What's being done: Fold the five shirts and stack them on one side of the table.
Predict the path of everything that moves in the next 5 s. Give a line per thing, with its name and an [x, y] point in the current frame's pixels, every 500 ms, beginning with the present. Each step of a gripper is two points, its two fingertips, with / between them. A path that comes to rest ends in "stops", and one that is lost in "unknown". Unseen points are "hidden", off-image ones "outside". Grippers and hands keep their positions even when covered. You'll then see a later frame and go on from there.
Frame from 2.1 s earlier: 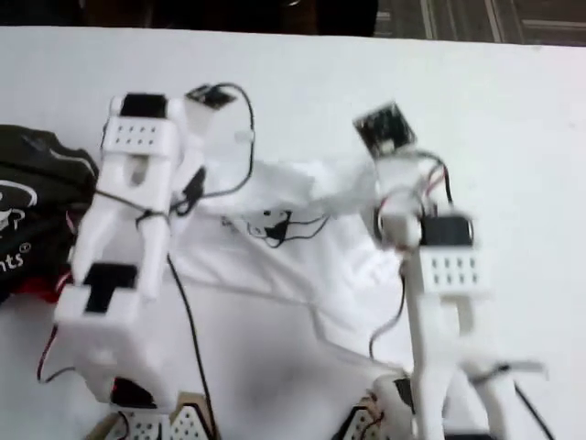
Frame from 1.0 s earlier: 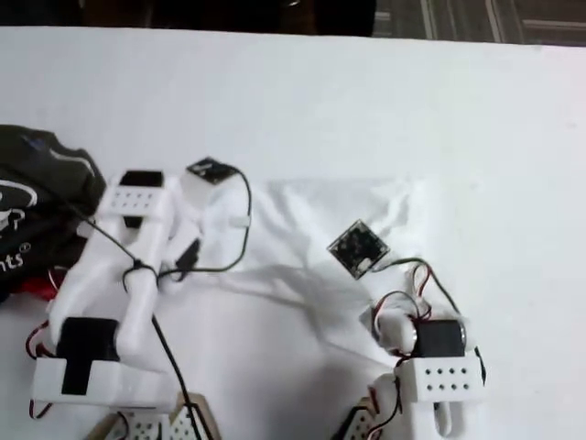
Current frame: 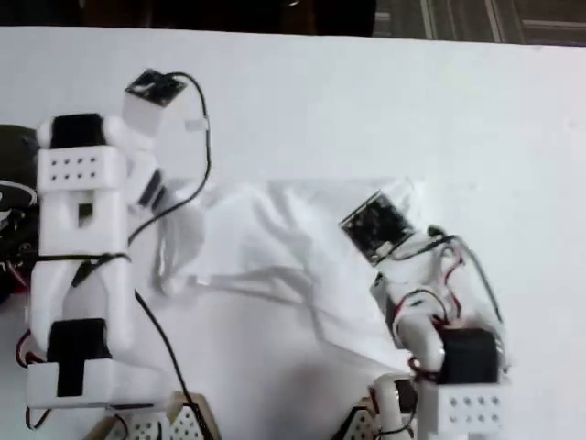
left gripper: [151, 209]/[158, 214] [177, 198]/[186, 203] [186, 187]/[193, 191] [170, 179]/[174, 181] [166, 193]/[173, 197] [169, 227]/[180, 234] [163, 241]/[177, 252] [158, 256]/[175, 270] [161, 246]/[172, 256] [166, 231]/[169, 234] [155, 249]/[161, 264]
right gripper: [393, 308]/[413, 297] [380, 249]/[401, 239] [376, 213]/[392, 206] [384, 208]/[391, 205] [389, 218]/[398, 214] [389, 249]/[403, 242] [393, 267]/[405, 260] [396, 286]/[408, 279] stops

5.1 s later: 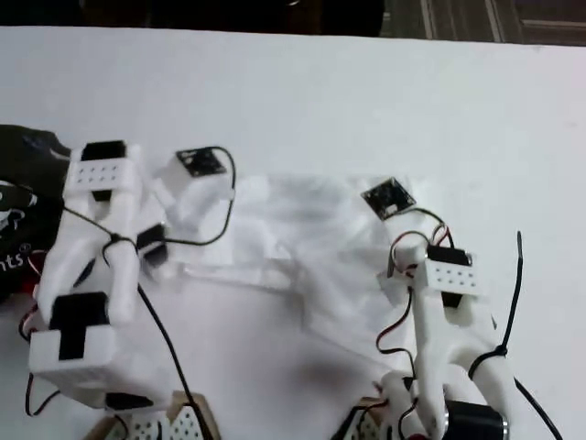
left gripper: [153, 253]/[159, 270] [148, 257]/[157, 278] [150, 257]/[156, 271] [151, 257]/[155, 264] [130, 234]/[141, 249] [161, 243]/[175, 253] [169, 256]/[185, 268] [167, 257]/[183, 267] [175, 267]/[188, 274] stops
right gripper: [396, 290]/[408, 282] [396, 290]/[408, 282] [396, 291]/[408, 284] [396, 292]/[408, 285] [374, 290]/[391, 280] [362, 320]/[376, 310] [385, 330]/[397, 322] [388, 308]/[404, 297] [351, 329]/[369, 317] [362, 326]/[374, 317] [369, 336]/[383, 323]

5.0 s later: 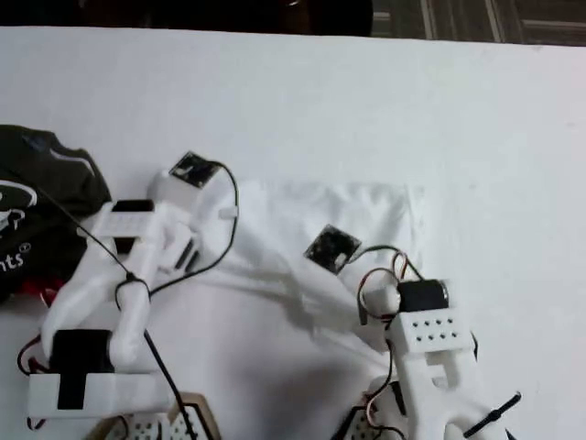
white shirt: [300, 255] [301, 256] [301, 257] [301, 257] [295, 254] [279, 231] stops
left gripper: [175, 267]/[188, 274] [173, 263]/[186, 271] [175, 237]/[190, 245] [183, 203]/[198, 211] [171, 197]/[183, 205] [153, 179]/[162, 185] [153, 196]/[163, 203] [163, 235]/[172, 240] [168, 251]/[175, 256] [168, 253]/[175, 258] [168, 258]/[177, 262]
right gripper: [369, 336]/[383, 323] [372, 346]/[382, 331] [373, 313]/[385, 298] [370, 244]/[388, 231] [369, 210]/[380, 203] [346, 174]/[358, 167] [342, 165]/[363, 153] [345, 218]/[365, 205] [360, 285]/[376, 274] [379, 287]/[391, 278] [376, 291]/[391, 280]

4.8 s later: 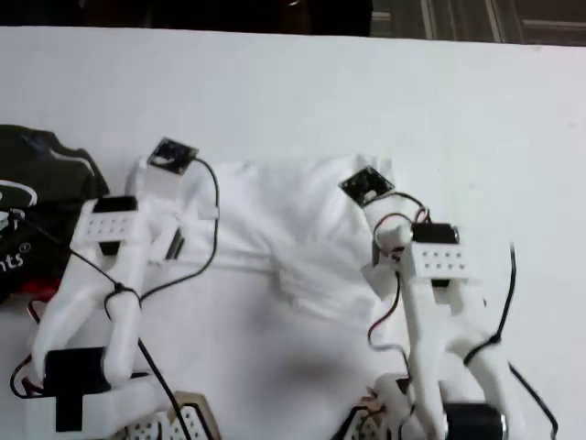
left gripper: [168, 257]/[176, 261] [170, 259]/[178, 264] [169, 258]/[177, 263] [168, 258]/[177, 262] [168, 258]/[177, 262] [168, 258]/[177, 262] [168, 257]/[176, 262] [166, 254]/[174, 258] [161, 242]/[170, 247] [158, 236]/[168, 240] [157, 241]/[166, 245]
right gripper: [380, 281]/[396, 270] [371, 305]/[385, 295] [387, 300]/[397, 292] [373, 301]/[387, 291] [355, 303]/[373, 291] [355, 309]/[372, 297] [353, 307]/[365, 298] [353, 300]/[360, 295] [353, 298]/[360, 293] [365, 298]/[373, 292] [375, 300]/[385, 293]

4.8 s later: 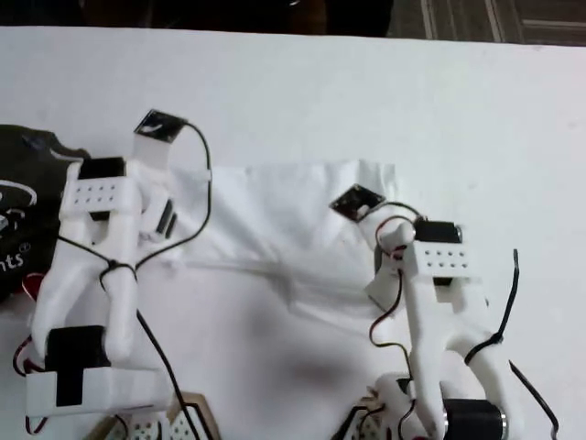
left gripper: [158, 236]/[168, 240] [156, 249]/[164, 253] [153, 262]/[160, 266] [152, 267]/[158, 272] stops
right gripper: [382, 299]/[391, 292] [365, 303]/[377, 294] [349, 306]/[363, 295] [340, 321]/[355, 307] [333, 337]/[345, 318] [337, 333]/[348, 316] [346, 322]/[355, 308] [352, 311]/[359, 300] [350, 306]/[359, 293] [340, 316]/[352, 295] [338, 340]/[349, 320]

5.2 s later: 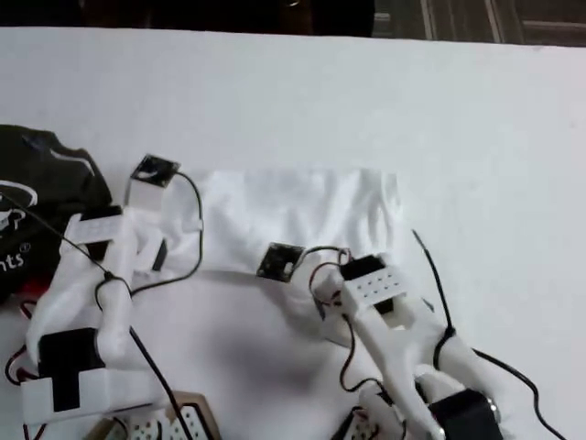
white shirt: [279, 236] [279, 236] [278, 234] [273, 227] [269, 220] [266, 215] stops
right gripper: [338, 335]/[348, 315] [336, 325]/[344, 309] [336, 311]/[340, 305] [339, 267]/[343, 261] [339, 228]/[343, 223] [333, 200]/[338, 195] [362, 158]/[367, 154] [364, 164]/[375, 158] [349, 202]/[363, 192] [332, 204]/[343, 197] [319, 159]/[333, 151]

